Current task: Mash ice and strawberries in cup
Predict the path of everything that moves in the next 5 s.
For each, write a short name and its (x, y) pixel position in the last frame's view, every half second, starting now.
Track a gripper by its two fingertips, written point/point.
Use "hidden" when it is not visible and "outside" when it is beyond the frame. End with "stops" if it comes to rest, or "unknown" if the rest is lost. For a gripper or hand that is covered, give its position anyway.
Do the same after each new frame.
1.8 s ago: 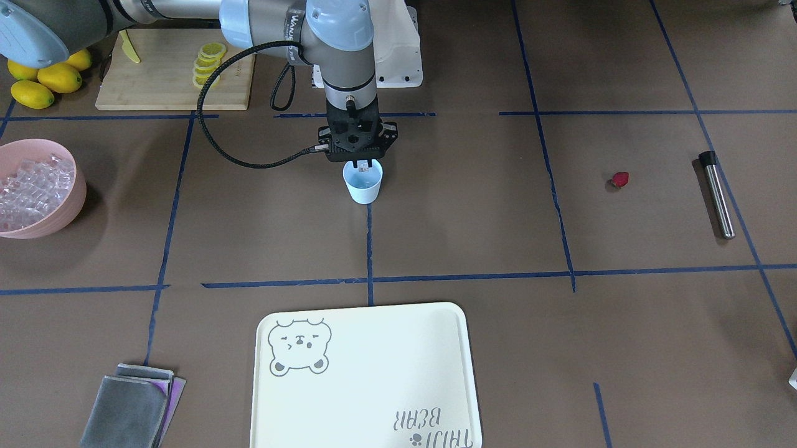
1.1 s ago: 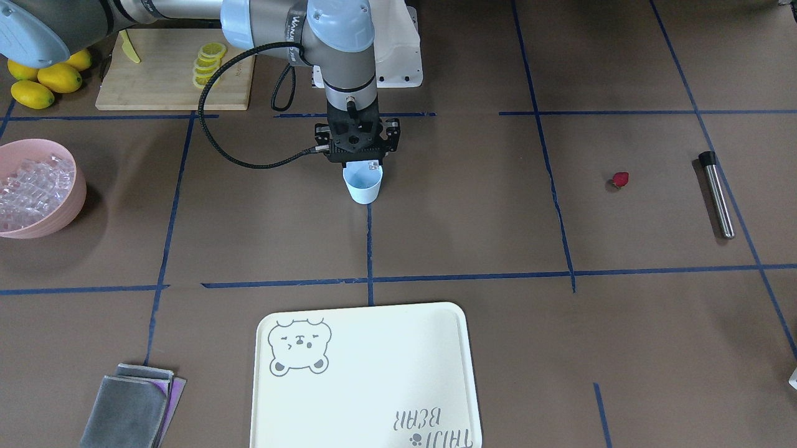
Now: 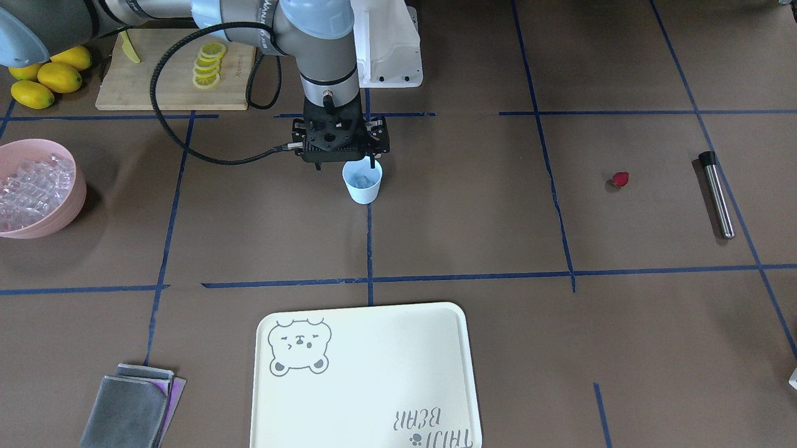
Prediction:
red strawberry: (619, 179) (619, 179) (619, 179) (619, 179) (619, 179) (619, 179) (619, 179) (619, 176) (620, 172) (618, 168) (576, 158)
robot's left gripper: outside outside/(767, 124) (718, 143)/(674, 142) (668, 165)/(629, 167) (654, 182)/(616, 185) (643, 182)/(607, 184) (640, 181)/(605, 184) (638, 182)/(607, 184) (628, 184)/(615, 185) (624, 172)/(611, 173) (588, 161)/(573, 162)
robot's right gripper: (369, 165)/(320, 167) (283, 188)/(226, 191) (148, 208)/(83, 214) outside outside outside outside outside outside outside outside

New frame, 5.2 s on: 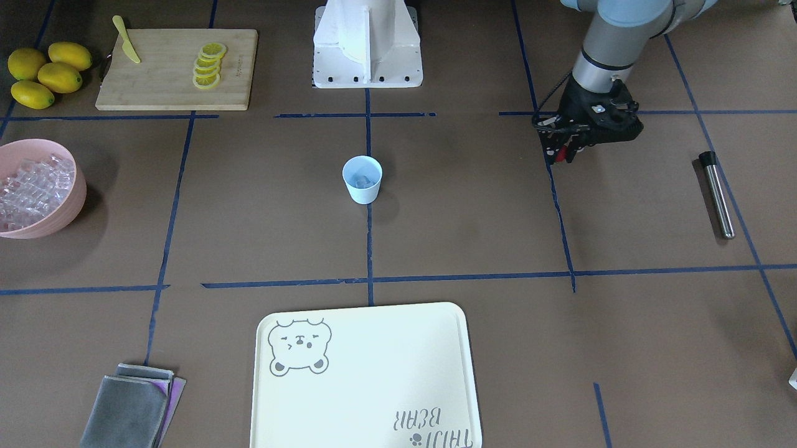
red strawberry: (562, 154) (487, 148) (445, 153) (407, 159) (370, 165) (362, 172) stops
robot's left gripper: (567, 160)/(552, 162) (497, 153)/(481, 154) (415, 159)/(400, 161) (376, 168)/(361, 171) (371, 168)/(357, 171) (370, 166)/(356, 168) (382, 161)/(345, 167) (386, 157)/(342, 163) (451, 160)/(405, 162) (566, 172)/(516, 169) (697, 168)/(647, 164)

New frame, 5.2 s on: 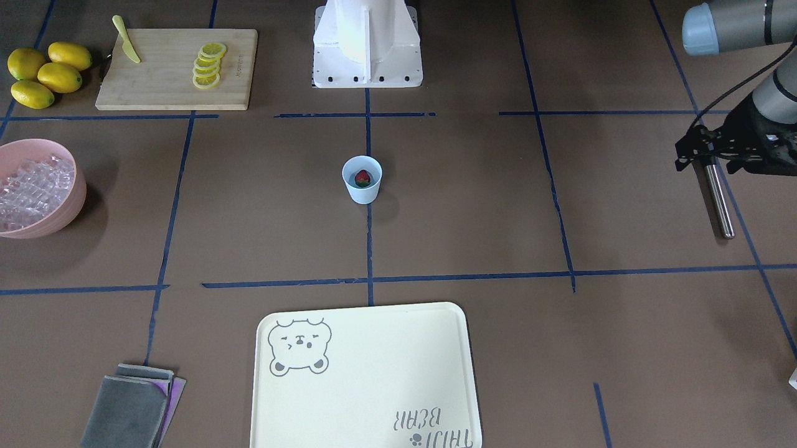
steel muddler with black tip: (717, 194) (717, 194) (717, 194) (717, 194) (717, 194) (717, 194) (718, 194) (719, 194) (730, 197) (741, 199) (734, 197)
robot's left gripper: (724, 171)/(676, 167) (753, 197)/(710, 196) (754, 216)/(714, 216) (753, 220)/(714, 220) (748, 216)/(709, 216) (741, 213)/(703, 213) (735, 212)/(707, 212) (727, 211)/(715, 211) (727, 215)/(715, 213) (743, 221)/(728, 218) (763, 217)/(742, 215)

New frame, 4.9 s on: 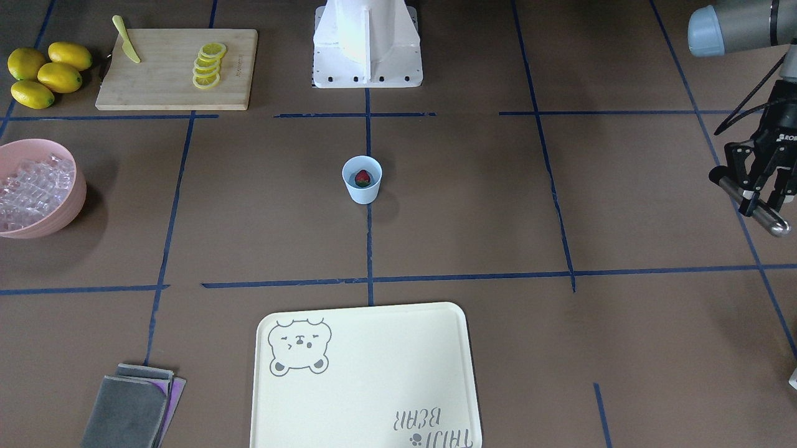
steel muddler with black tip: (750, 202) (678, 182) (585, 162) (469, 147) (431, 144) (401, 137) (378, 128) (355, 118) (358, 133) (361, 148) (361, 159)
robot's left gripper: (764, 219)/(744, 217) (704, 200)/(683, 197) (601, 171)/(583, 162) (466, 162)/(451, 150) (422, 152)/(409, 139) (374, 111)/(362, 100) (355, 98)/(342, 88) (353, 117)/(341, 107) (356, 140)/(344, 130) (360, 149)/(349, 139) (363, 161)/(352, 151)

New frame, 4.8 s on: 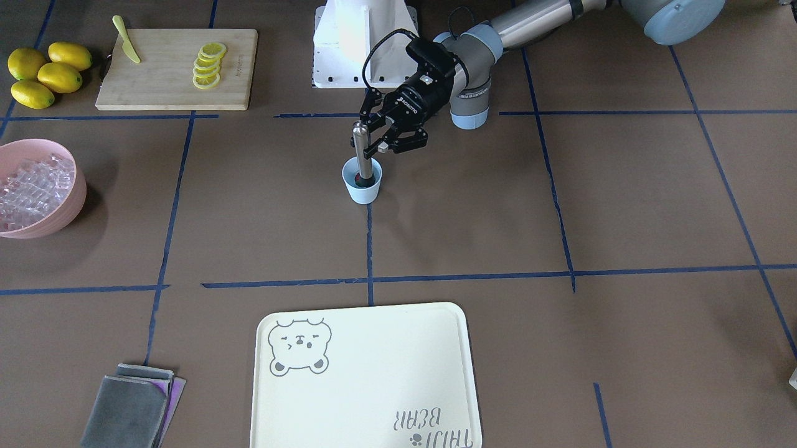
steel muddler with black tip: (362, 156) (359, 162) (359, 164) (360, 165) (361, 164) (372, 156) (386, 146) (400, 136) (485, 184) (561, 203) (615, 190)
robot's left gripper: (363, 155)/(351, 145) (358, 163)/(347, 153) (358, 165)/(346, 155) (359, 168)/(348, 158) (360, 165)/(349, 155) (362, 137)/(350, 126) (368, 104)/(354, 92) (425, 153)/(410, 140) (502, 212)/(487, 202) (602, 232)/(589, 226) (666, 208)/(655, 206)

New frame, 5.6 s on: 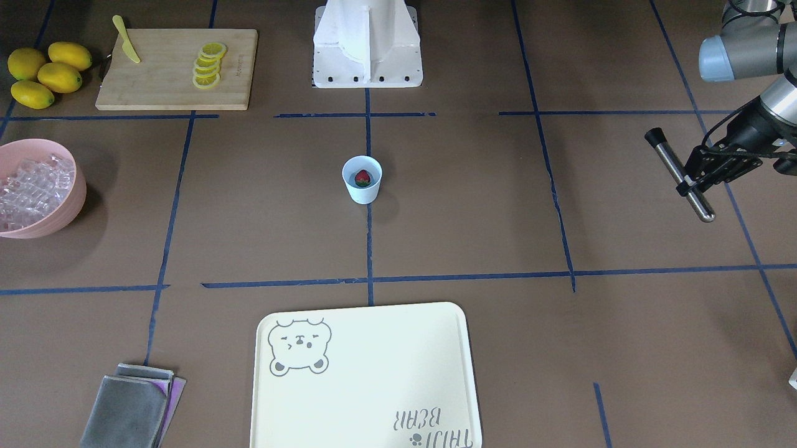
steel muddler with black tip: (680, 174) (708, 172) (721, 176) (724, 184) (727, 191) (724, 188) (721, 186) (717, 189) stops
robot's left gripper: (699, 192)/(687, 191) (725, 189)/(712, 188) (731, 193)/(718, 193) (738, 207)/(725, 208) (738, 208)/(725, 208) (735, 206)/(722, 206) (732, 202)/(719, 202) (740, 201)/(713, 201) (750, 199)/(707, 197) outside/(774, 178) outside

